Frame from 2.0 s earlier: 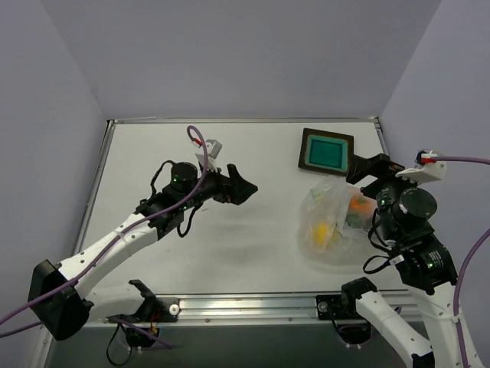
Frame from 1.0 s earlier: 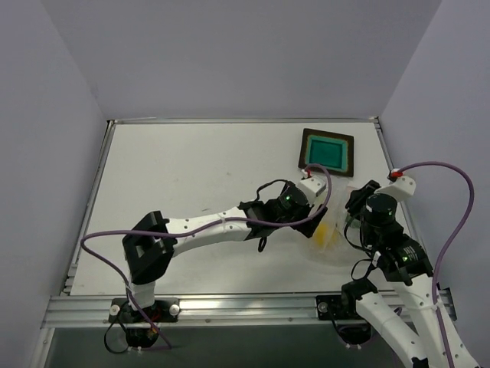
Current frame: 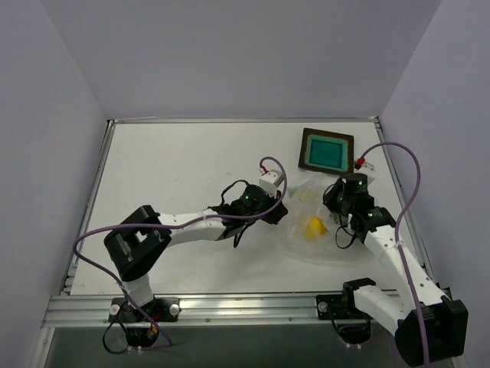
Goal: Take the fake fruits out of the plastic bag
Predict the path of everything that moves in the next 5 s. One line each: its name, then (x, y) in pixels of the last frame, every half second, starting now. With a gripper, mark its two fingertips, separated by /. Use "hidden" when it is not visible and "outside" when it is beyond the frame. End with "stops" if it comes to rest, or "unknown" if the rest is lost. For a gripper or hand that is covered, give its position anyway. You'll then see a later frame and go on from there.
clear plastic bag: (324, 218) (325, 217) (337, 216) (331, 216) (335, 217) (335, 216) (330, 216) (328, 216) stops
yellow fake lemon: (315, 227) (311, 232) (320, 234) (323, 232) (325, 234) (323, 232) (325, 235) (332, 237) stops
dark red fake fruit: hidden (361, 225) (371, 224) (365, 221) (367, 222) (365, 220) (364, 216) (365, 214) hidden hidden hidden
robot's left gripper: (288, 212)/(288, 212) (276, 213)/(276, 213) (272, 222)/(272, 222) (267, 202)/(282, 209) (317, 193)/(337, 208) (305, 187)/(321, 199) (280, 199)/(280, 199) (277, 215)/(277, 215) (282, 210)/(282, 210) (267, 194)/(285, 202) (287, 159)/(307, 169)
robot's right gripper: (325, 197)/(328, 198) (381, 182)/(381, 182) (396, 189)/(396, 189) (375, 177)/(375, 177) (371, 172)/(371, 172) (365, 176)/(365, 176) (363, 176)/(363, 176) (352, 157)/(363, 170) (351, 156)/(372, 173) (338, 194)/(359, 208) (338, 198)/(350, 205)

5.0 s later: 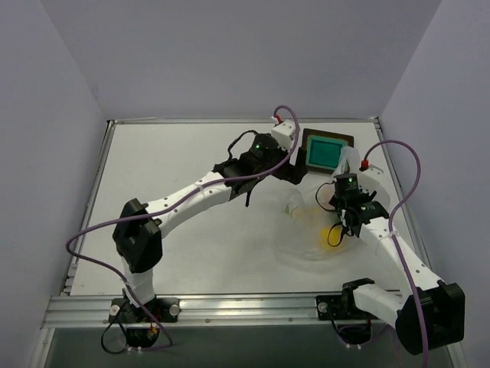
clear plastic bag: (325, 215) (328, 213) (333, 209) (337, 213) (338, 213) (340, 212) (341, 213) (339, 214) (337, 215) (331, 211) (334, 199)
yellow fake lemon: (332, 238) (335, 239) (336, 237) (335, 231) (335, 231) (335, 232) (335, 231) (335, 231) (334, 231) (332, 234) (328, 228)
green fake lime: hidden (342, 217) (343, 215) (349, 208) (349, 208) (348, 207) (348, 208) (346, 208) (343, 209) (337, 210) (340, 208)
orange fake persimmon: hidden (341, 204) (341, 198) (345, 196) (345, 196) (343, 194) (344, 196) (343, 196) (340, 196) (336, 194) (341, 190)
robot's left gripper: (289, 162)/(308, 171) (306, 201)/(317, 206) (310, 190)/(310, 190) (307, 146)/(307, 146) (281, 172)/(291, 175) (311, 205)/(324, 213) (319, 203)/(342, 216) (308, 198)/(326, 208) (310, 221)/(310, 221) (311, 219)/(311, 219) (316, 183)/(316, 183)
robot's right gripper: (340, 199)/(349, 205) (352, 203)/(352, 203) (366, 209)/(366, 209) (369, 222)/(369, 222) (364, 222)/(364, 222) (363, 215)/(363, 215) (358, 216)/(358, 216) (358, 216)/(358, 216) (360, 214)/(361, 215) (348, 194)/(360, 210) (365, 157)/(375, 165)

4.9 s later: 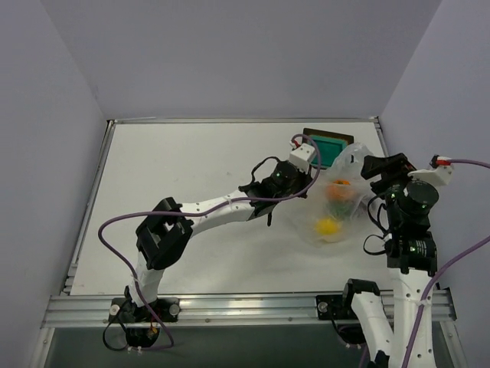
clear plastic bag: (334, 199) (335, 200) (337, 208) (340, 214) (340, 215) (338, 215) (336, 214) (335, 211) (335, 207) (344, 207) (348, 208)
yellow fake lemon: (328, 228) (328, 230) (330, 228) (332, 227) (334, 226) (335, 227) (335, 227) (334, 226) (333, 226) (339, 226) (341, 224)
green fake lime: (340, 208) (341, 208) (344, 209) (346, 208) (348, 207) (348, 207) (348, 207) (347, 206) (346, 205) (349, 205) (351, 204)
dark red fake fruit: (363, 207) hidden hidden (366, 207) (367, 206) (367, 206) (367, 206) hidden hidden (371, 202) (374, 208)
robot's left gripper: (314, 181)/(314, 181) (319, 190)/(319, 190) (306, 219)/(306, 219) (300, 243)/(300, 243) (284, 218)/(303, 233) (307, 182)/(327, 194) (310, 198)/(321, 206) (310, 197)/(310, 197) (314, 195)/(314, 195) (313, 192)/(313, 192) (313, 190)/(313, 190)
robot's right gripper: (366, 157)/(379, 169) (320, 165)/(337, 176) (340, 166)/(340, 166) (344, 167)/(344, 167) (341, 164)/(341, 164) (339, 160)/(339, 160) (335, 159)/(335, 159) (339, 157)/(355, 171) (338, 184)/(352, 195) (385, 208)/(385, 208) (377, 224)/(377, 224)

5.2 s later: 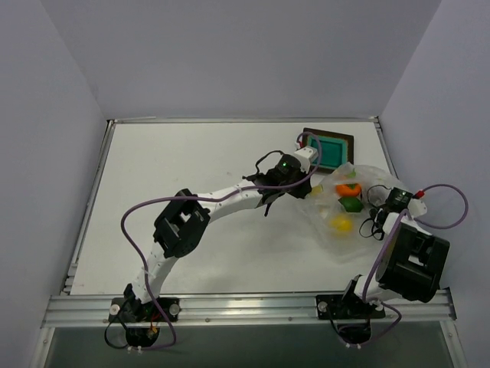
yellow fake lemon: (341, 224) (328, 221) (326, 220) (326, 220) (326, 220) (326, 219) (325, 219) (325, 219) (333, 203) (318, 160) (316, 149)
green fake lime: (351, 203) (338, 202) (338, 202) (338, 202) (338, 202) (338, 202) hidden hidden hidden (340, 208) (341, 208)
dark red fake fruit: (376, 212) (361, 200) (360, 199) (360, 199) (360, 199) hidden hidden hidden hidden hidden hidden
robot's left gripper: (312, 190)/(312, 190) (314, 171)/(314, 171) (292, 175)/(311, 184) (273, 156)/(298, 165) (290, 202)/(312, 218) (300, 217)/(306, 221) (297, 226)/(297, 226) (296, 229)/(296, 229) stops
robot's right gripper: (372, 216)/(372, 216) (357, 217)/(358, 218) (362, 200)/(373, 219) (364, 195)/(373, 210) (354, 180)/(360, 186) (318, 196)/(335, 205) (318, 208)/(338, 220) (318, 209)/(333, 218) (327, 189)/(343, 198) (311, 143)/(326, 151) (310, 137)/(325, 142)

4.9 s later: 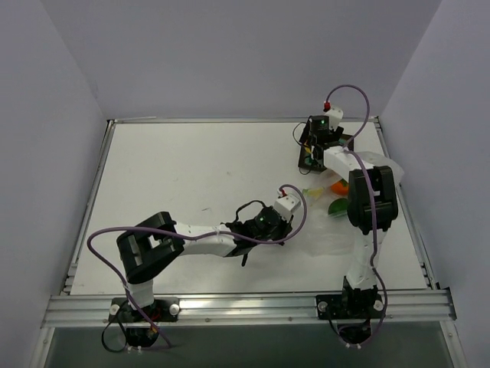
green fake lime: (341, 208) (341, 208) (341, 208) (341, 208) (339, 208) (338, 203) (338, 176) (318, 152) (309, 155) (311, 152) (313, 150)
robot's right gripper: (308, 136)/(323, 142) (308, 132)/(328, 139) (335, 167)/(341, 171) (329, 199)/(341, 206) (329, 196)/(349, 209) (334, 193)/(347, 202) (336, 164)/(350, 174) (310, 143)/(324, 149) (302, 143)/(315, 148) (301, 138)/(321, 146) (324, 149)/(327, 150)

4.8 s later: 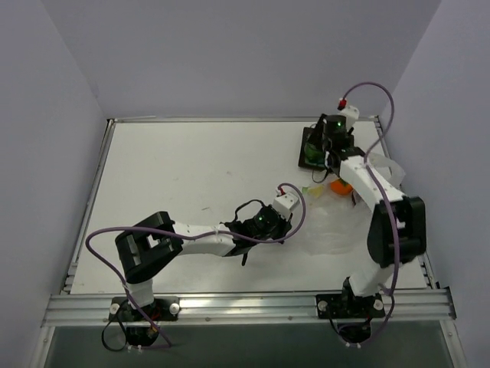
orange fake persimmon: (341, 186) (341, 186) (341, 187) (341, 185) (338, 181) (337, 181) (340, 186) (329, 156) (324, 151) (327, 156) (329, 156)
robot's right gripper: (314, 136)/(325, 141) (331, 181)/(336, 184) (335, 171)/(346, 178) (333, 195)/(338, 199) (328, 177)/(347, 190) (331, 174)/(346, 185) (333, 178)/(349, 189) (319, 141)/(336, 151) (311, 144)/(328, 151) (327, 148)/(343, 157) (322, 146)/(338, 154)

